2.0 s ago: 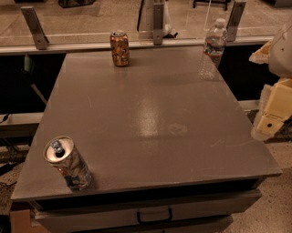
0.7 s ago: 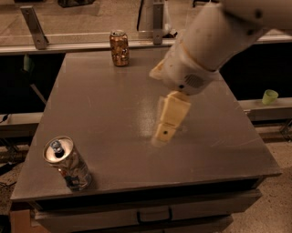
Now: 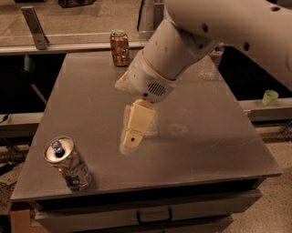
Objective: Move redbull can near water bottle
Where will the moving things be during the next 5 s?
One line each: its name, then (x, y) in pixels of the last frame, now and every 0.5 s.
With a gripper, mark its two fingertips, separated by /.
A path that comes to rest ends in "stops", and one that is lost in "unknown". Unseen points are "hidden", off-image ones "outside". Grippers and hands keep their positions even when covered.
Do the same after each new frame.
silver and blue Red Bull can: (68, 163) (68, 163) (68, 163) (68, 163) (58, 162) (62, 150) (83, 140) (115, 123) (125, 115) (141, 99) (175, 71)
robot gripper: (126, 151)/(116, 86) (121, 163)/(103, 97) (107, 176)/(86, 110) (87, 189)/(67, 122) (67, 193)/(51, 139) (64, 178)/(64, 149) (81, 164)/(85, 138) (108, 147)/(114, 121) (118, 141)/(124, 114) (134, 125)/(140, 98) (165, 97)/(173, 71)

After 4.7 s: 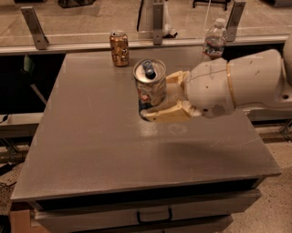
silver and blue Red Bull can: (151, 89) (188, 63) (209, 52) (217, 51) (218, 52) (223, 59) (227, 64) (229, 67) stops
robot gripper: (144, 115)/(150, 88) (176, 88)/(185, 63) (194, 76)/(205, 54) (202, 73)/(212, 53) (205, 73)/(215, 55) (211, 76)/(221, 61) (216, 79)/(225, 66) (219, 81)/(227, 69) (218, 81)/(226, 69) (211, 88)/(229, 65) (206, 94)/(241, 62)

